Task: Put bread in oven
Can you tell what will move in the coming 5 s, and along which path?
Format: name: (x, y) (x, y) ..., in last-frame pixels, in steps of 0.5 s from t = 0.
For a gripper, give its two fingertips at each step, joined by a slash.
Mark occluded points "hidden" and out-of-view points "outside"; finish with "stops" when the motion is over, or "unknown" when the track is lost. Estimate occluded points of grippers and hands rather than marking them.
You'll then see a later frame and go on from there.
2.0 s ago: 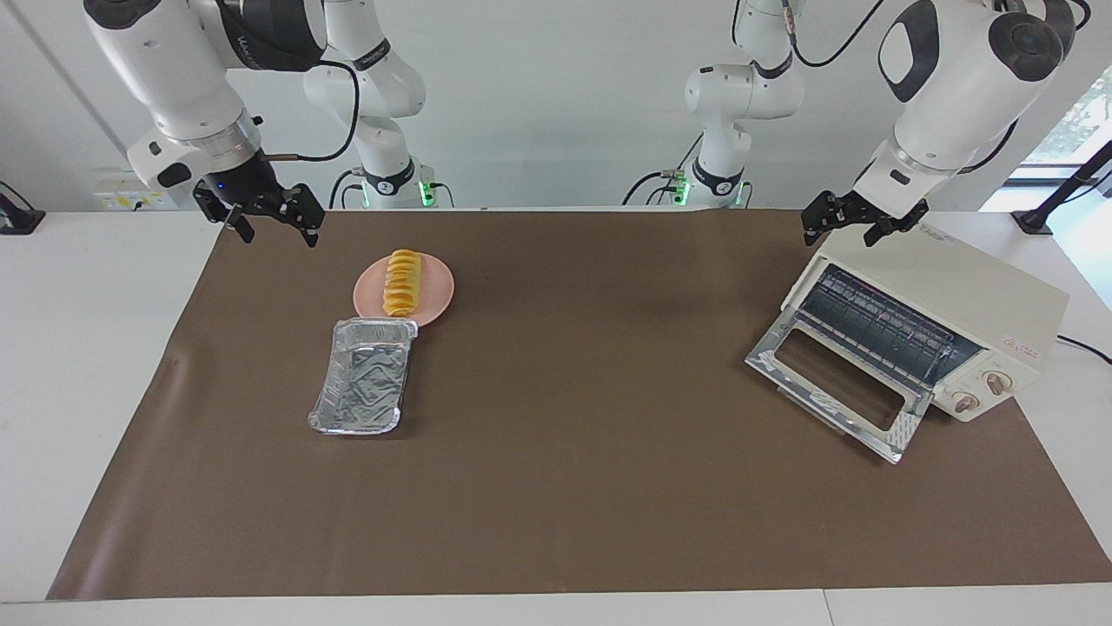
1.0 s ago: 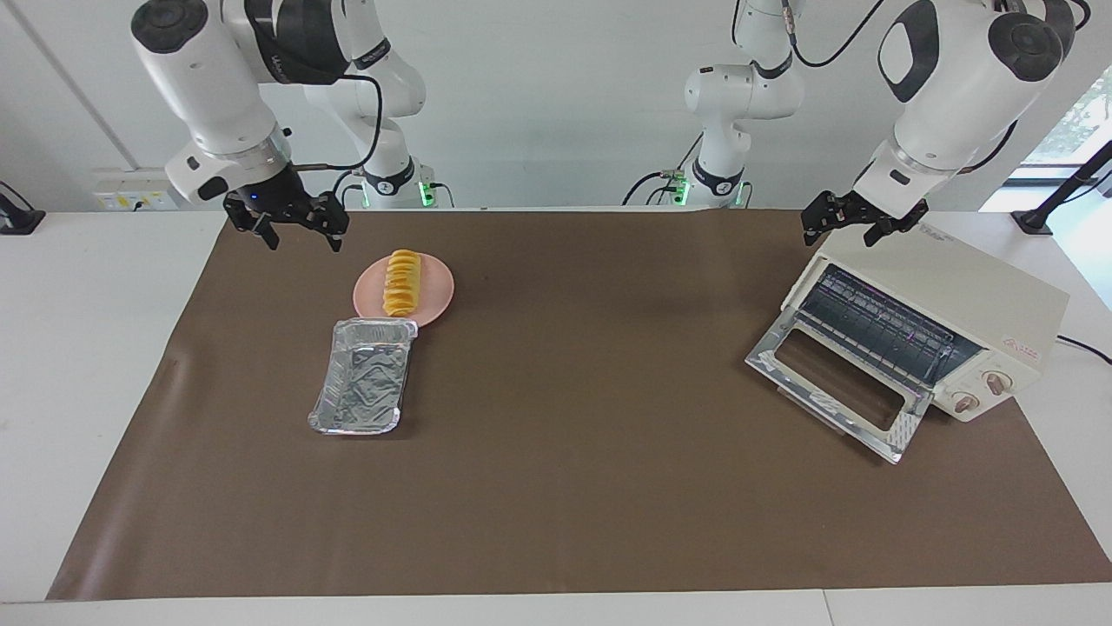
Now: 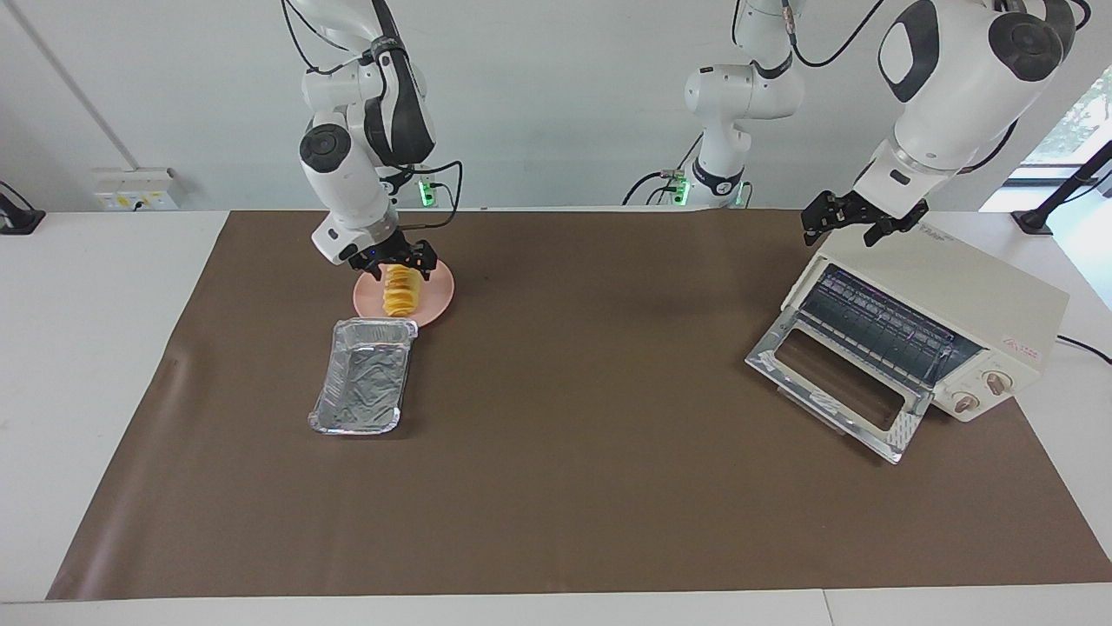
yellow ridged bread loaf: (403, 282) (402, 282) (400, 280) (397, 274) (375, 299) (367, 368) (381, 378) (381, 381) stops
robot's right gripper: (380, 278)/(425, 278) (382, 281)/(423, 282) (394, 284)/(404, 284) (399, 265)/(404, 265) (372, 298)/(377, 298) (362, 372)/(367, 372) (381, 377)/(386, 377) (363, 375)/(392, 375) (307, 363)/(355, 363) (319, 367)/(353, 366) (332, 369)/(334, 369)

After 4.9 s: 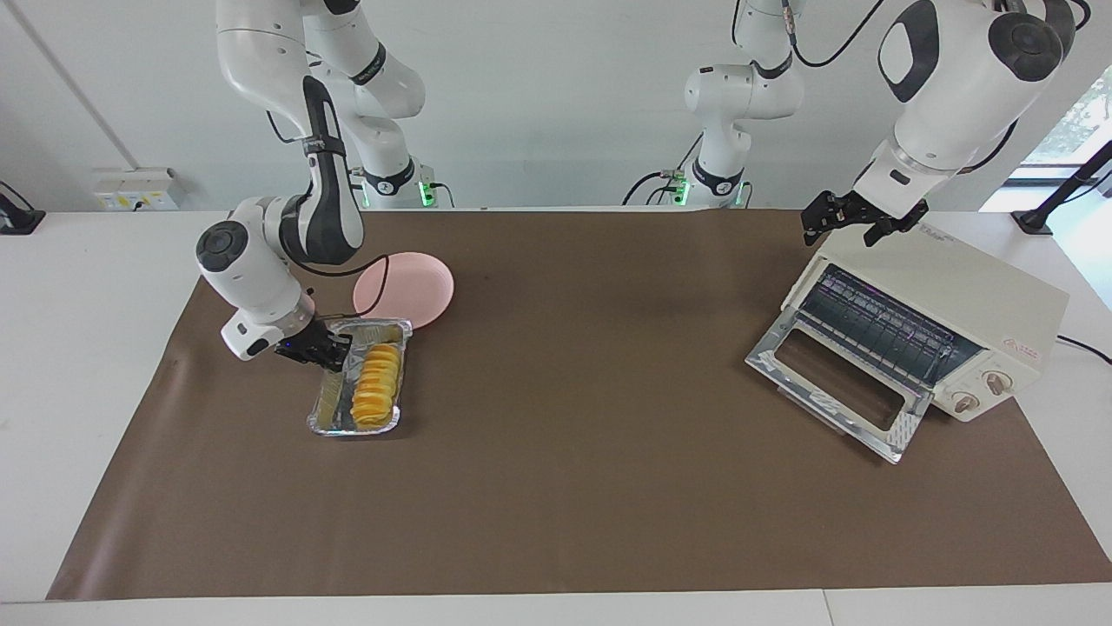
yellow ridged bread loaf: (375, 384) (377, 397) (478, 398) (562, 406) (575, 415) stops
aluminium foil tray: (361, 377) (365, 387) (468, 388) (554, 397) (566, 406) stops
robot's right gripper: (329, 368)/(338, 368) (334, 376)/(334, 376) (427, 376)/(428, 375) (520, 387)/(521, 387) (529, 394)/(540, 393) (472, 371)/(524, 370) (298, 285)/(359, 284) (231, 244)/(293, 245) (221, 242)/(282, 245) stops

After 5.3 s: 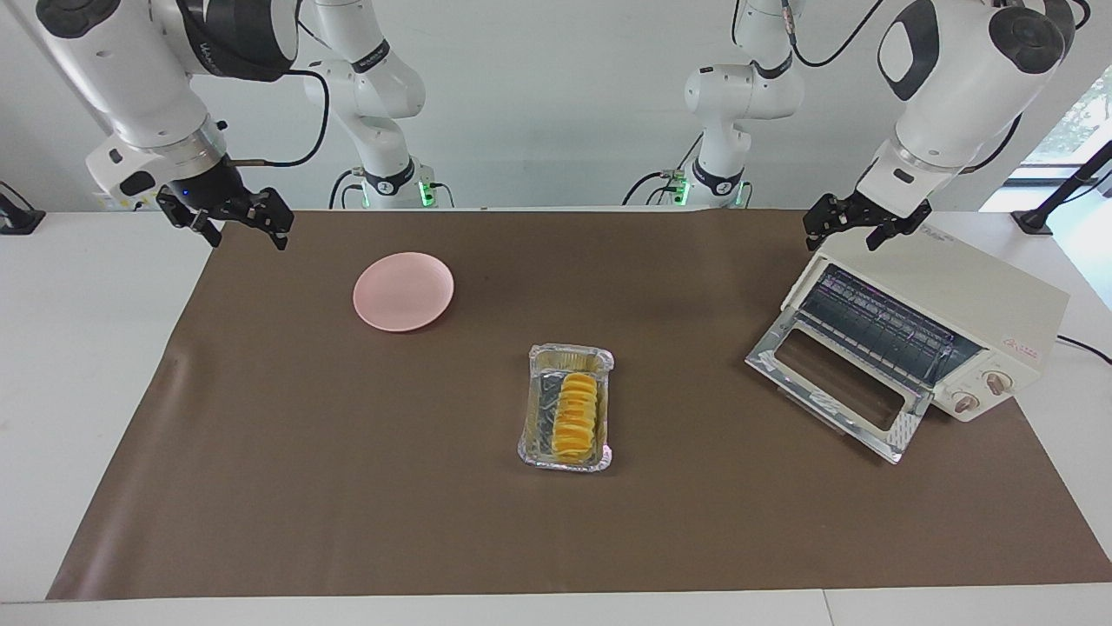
yellow ridged bread loaf: (575, 416) (575, 416) (575, 416) (575, 416) (575, 416) (575, 416) (575, 416) (575, 416) (575, 416) (584, 416) (612, 415)
aluminium foil tray: (566, 407) (566, 407) (566, 407) (566, 407) (566, 407) (566, 407) (566, 407) (566, 407) (566, 407) (578, 408) (609, 408)
robot's left gripper: (816, 246)/(872, 245) (816, 246)/(872, 245) (817, 247)/(873, 246) (750, 290)/(809, 289) (596, 348)/(653, 344) (519, 376)/(574, 373) (503, 406)/(554, 404) (503, 405)/(545, 404) (502, 399)/(542, 398) (519, 396)/(529, 396) (559, 399)/(559, 399)

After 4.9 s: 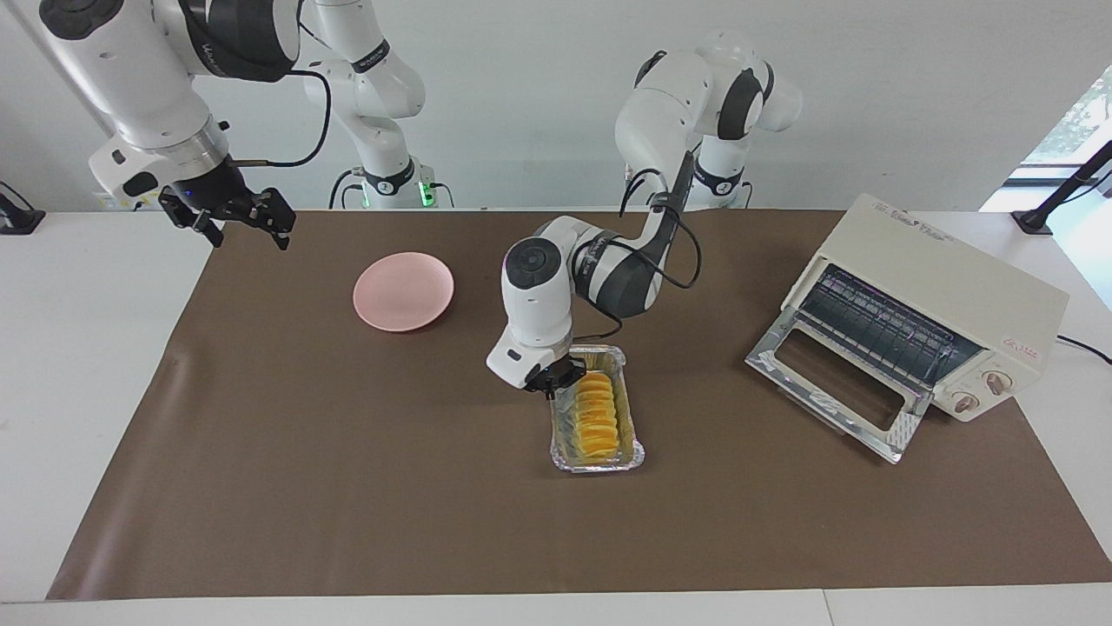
yellow ridged bread loaf: (596, 416) (698, 411) (817, 389) (863, 363) (874, 346) (884, 338) (889, 331) stops
aluminium foil tray: (592, 409) (696, 406) (815, 386) (862, 362) (872, 345) (882, 336) stops
robot's left gripper: (549, 397)/(550, 397) (644, 403)/(645, 403) (765, 399)/(766, 399) (838, 386)/(839, 385) (847, 369)/(847, 369) (862, 360)/(862, 360) (870, 352)/(870, 351) (857, 347)/(858, 346) (857, 344)/(858, 343) (855, 341)/(858, 338) (847, 358)/(883, 328)

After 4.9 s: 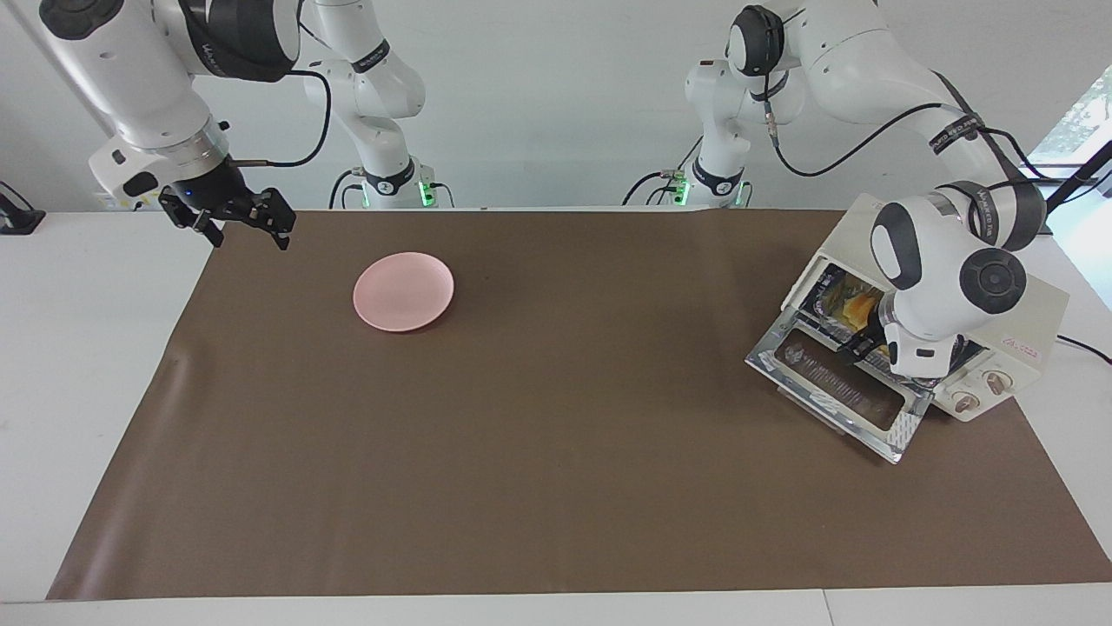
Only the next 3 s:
robot's left gripper: (848, 353)/(878, 327) (863, 358)/(908, 332) (880, 282)/(933, 270) (843, 210)/(897, 209) (847, 225)/(903, 226) (829, 227)/(886, 231) (823, 227)/(881, 232)

